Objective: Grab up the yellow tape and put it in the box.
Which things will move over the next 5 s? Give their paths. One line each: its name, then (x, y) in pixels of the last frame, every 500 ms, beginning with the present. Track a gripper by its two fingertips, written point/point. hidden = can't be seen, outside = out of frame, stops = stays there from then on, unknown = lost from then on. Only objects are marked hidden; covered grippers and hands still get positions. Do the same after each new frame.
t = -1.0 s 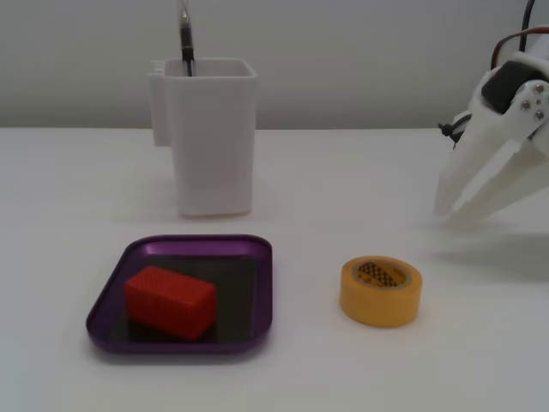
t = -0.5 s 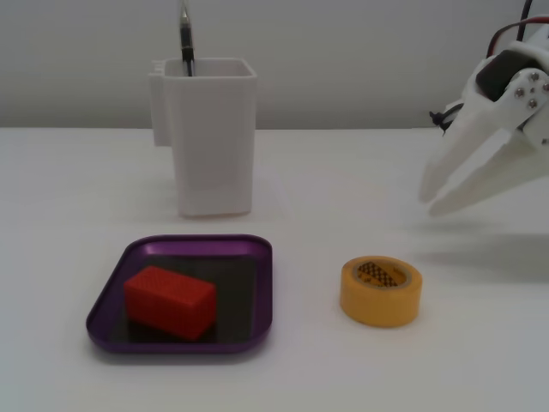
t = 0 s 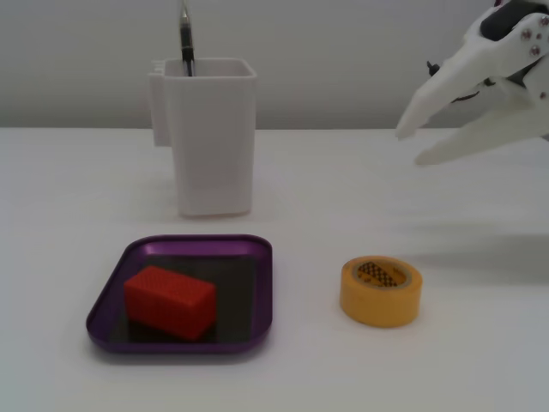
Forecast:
yellow tape roll: (381, 291) (381, 291) (381, 291) (381, 291) (387, 291) (416, 297) (336, 203) (230, 178) (218, 252) (202, 262) (202, 262)
white robot gripper: (400, 137)/(417, 162) (426, 180)/(468, 185) (397, 236)/(443, 229) (374, 246)/(420, 243) (394, 277)/(437, 273) (426, 302)/(454, 299) (347, 213)/(373, 217) (241, 190)/(266, 200) (222, 249)/(256, 254) (183, 220)/(239, 227) outside

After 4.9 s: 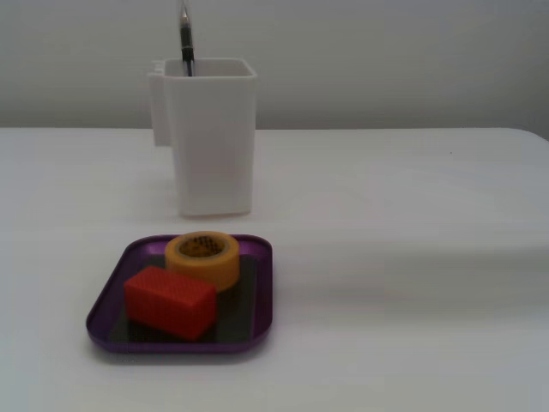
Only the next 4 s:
white robot gripper: outside outside (415, 83)/(445, 132) (417, 181)/(455, 217) (444, 222)/(459, 238) (449, 227)/(457, 238) stops

